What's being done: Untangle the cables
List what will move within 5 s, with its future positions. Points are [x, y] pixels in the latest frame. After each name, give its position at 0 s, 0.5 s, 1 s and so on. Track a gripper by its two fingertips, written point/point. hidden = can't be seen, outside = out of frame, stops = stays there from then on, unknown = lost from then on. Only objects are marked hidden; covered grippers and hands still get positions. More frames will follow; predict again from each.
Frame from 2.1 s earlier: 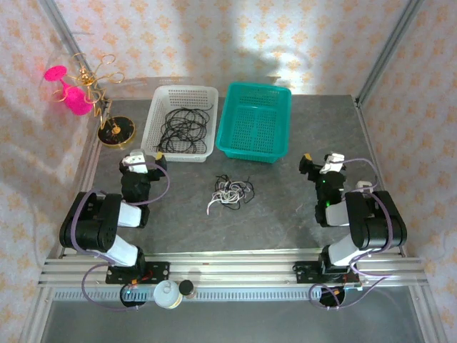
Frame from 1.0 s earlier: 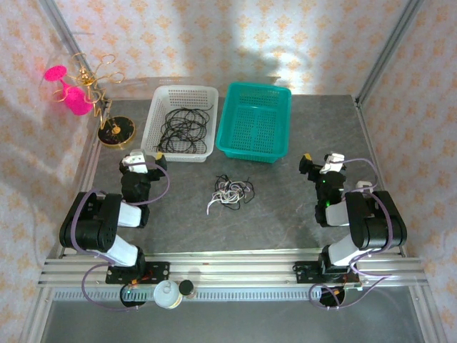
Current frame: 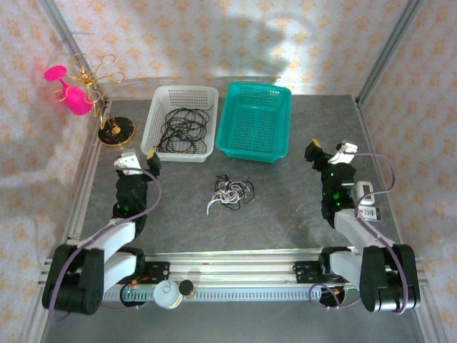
black cable: [236, 189] [236, 189] [236, 189] [236, 189] [236, 189] [237, 189] [242, 186] [243, 186] [240, 187] [237, 182] [237, 177]
robot's left gripper: [129, 155]/[150, 151] [184, 164]/[198, 168] [219, 187]/[228, 196] [220, 186]/[228, 196] [221, 185]/[229, 194] [221, 184]/[229, 194] [227, 176]/[235, 188] [246, 163]/[249, 167] [246, 161]/[246, 161] [244, 150]/[244, 150] [248, 141]/[248, 141]
robot's right gripper: [315, 141]/[337, 148] [272, 165]/[284, 169] [244, 175]/[251, 177] [246, 179]/[251, 180] [249, 177]/[260, 177] [248, 181]/[253, 182] [248, 170]/[248, 170] [240, 160]/[240, 160] [259, 145]/[274, 145] [251, 178]/[261, 169] [234, 171]/[242, 160]

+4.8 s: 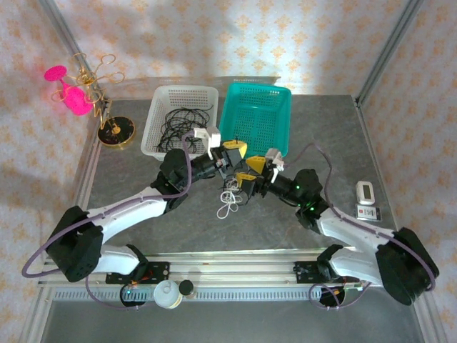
black cable: [236, 179] [239, 174] [240, 164] [239, 153] [241, 148] [242, 135] [236, 120] [228, 116] [225, 134] [222, 136] [232, 153]
white cable: [228, 201] [231, 203] [232, 204] [232, 202] [232, 201] [233, 202] [230, 197] [223, 188] [219, 183] stops
white cable: [232, 191] [234, 194] [236, 194] [236, 193] [237, 192] [238, 193] [236, 189] [231, 183] [231, 175] [232, 177] [236, 179]
black cable: [236, 191] [239, 195] [240, 196] [239, 195] [240, 195] [241, 196] [238, 191] [236, 185] [237, 181] [239, 182] [241, 184]
robot's left gripper: [246, 145]/[246, 145] [253, 138]/[253, 138] [241, 105]/[241, 105] [238, 90]/[238, 90] [244, 85]/[244, 85] [242, 52]/[242, 52] [233, 14]/[233, 14] [228, 13]/[228, 13] [225, 49]/[225, 49] [219, 48]/[219, 48] [192, 60]/[219, 65]
robot's right gripper: [237, 174]/[247, 161] [224, 174]/[229, 167] [229, 174]/[232, 172] [231, 167]/[232, 166] [230, 166]/[231, 165] [236, 173]/[238, 172] [232, 172]/[239, 170] [235, 164]/[249, 156] [221, 141]/[230, 132] [214, 148]/[215, 145] [225, 146]/[225, 146]

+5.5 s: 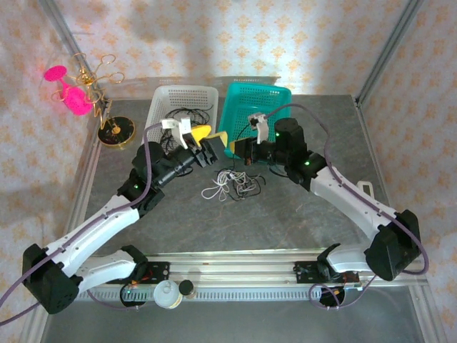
black cable: [241, 169] [239, 163] [237, 153] [236, 130] [242, 110] [250, 94] [257, 85] [265, 85] [275, 85] [256, 95] [260, 105]
white cable: [220, 186] [223, 188] [224, 192] [226, 195] [225, 197] [223, 200] [221, 203] [221, 204] stops
white cable: [239, 182] [245, 186] [244, 191] [242, 181] [238, 190] [237, 195] [233, 199] [233, 199] stops
black cable: [242, 186] [243, 188] [241, 191] [234, 185] [225, 187] [222, 191] [221, 193] stops
robot's left gripper: [210, 127]/[225, 133] [224, 152]/[237, 163] [240, 162]/[248, 170] [235, 172]/[241, 176] [231, 182]/[232, 182] [227, 190]/[228, 190] [225, 193]/[226, 194] [225, 194]/[226, 194] [221, 185]/[233, 193] [226, 159]/[241, 175] [232, 119]/[251, 135]
robot's right gripper: [231, 145]/[232, 145] [229, 136]/[230, 136] [228, 121]/[229, 121] [237, 83]/[237, 83] [255, 54]/[256, 54] [270, 29]/[271, 29] outside outside outside [271, 39]/[272, 40] [269, 62]/[269, 62]

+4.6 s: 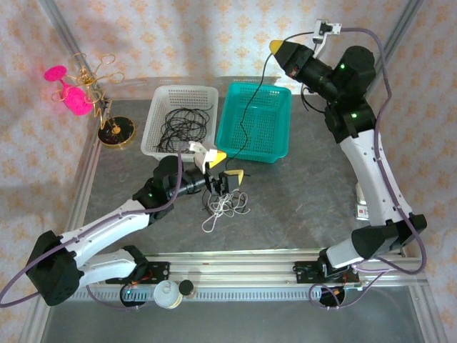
black cable: [253, 97] [261, 106] [257, 122] [229, 99] [198, 63] [187, 86] [184, 107] [185, 120] [186, 127] stops
robot's left gripper: [226, 155]/[242, 171] [240, 117]/[256, 133] [258, 119]/[258, 119] [223, 68]/[223, 68] [186, 25]/[186, 25] [170, 66]/[170, 66] [183, 105]/[183, 105] [186, 122]/[192, 122] [181, 111]/[195, 111] [192, 145]/[205, 147] [195, 181]/[207, 184]
robot's right gripper: [271, 45]/[271, 45] [269, 63]/[269, 63] [268, 73]/[268, 73] [266, 127]/[273, 128] [261, 159]/[270, 155] [265, 167]/[274, 164] [268, 165]/[277, 164] [267, 166]/[277, 165] [263, 169]/[272, 167] [245, 171]/[255, 171] [235, 198]/[245, 199]

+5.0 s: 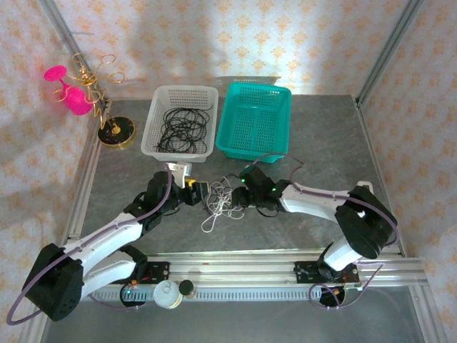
white cable: [218, 207] [217, 206] [217, 206] [217, 206] [217, 206] [217, 206] [217, 206] [218, 204] [218, 198] [217, 192] [216, 185]
robot's left gripper: [195, 181]/[207, 184] [196, 184]/[206, 186] [196, 193]/[207, 194] [196, 194]/[207, 195] [197, 207]/[208, 206] [195, 223]/[207, 220] [197, 225]/[205, 223] [207, 214]/[207, 214] [200, 190]/[200, 190] [206, 174]/[206, 174] [208, 162]/[208, 162]
robot's right gripper: [235, 198]/[245, 198] [242, 195]/[251, 196] [244, 206]/[251, 206] [245, 194]/[245, 194] [249, 188]/[249, 188] [251, 193]/[252, 193] [251, 195]/[254, 195] [252, 193]/[255, 193] [238, 176]/[245, 174] [210, 182]/[215, 173] [206, 165]/[213, 161]

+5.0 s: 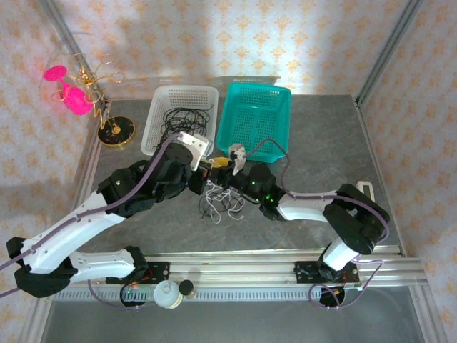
white cable: [216, 185] [214, 156] [213, 145] [219, 158] [225, 171] [228, 175] [222, 160] [215, 145] [207, 131] [206, 121] [214, 129]
robot's left gripper: [208, 163]/[208, 163] [200, 137]/[200, 137] [195, 132]/[195, 132] [215, 154]/[215, 154] [222, 161]/[222, 161] [225, 165]/[225, 165] [214, 166]/[214, 166] [188, 140]/[188, 140] [183, 119]/[183, 119] [186, 102]/[186, 102] [200, 103]/[200, 103]
robot's right gripper: [206, 165]/[213, 161] [215, 182]/[223, 178] [234, 168]/[241, 163] [244, 138]/[251, 134] [233, 160]/[238, 158] [247, 153]/[248, 153] [265, 124]/[266, 124] [264, 134]/[265, 135] [258, 152]/[261, 150] [256, 145]/[260, 140] [230, 155]/[235, 145]

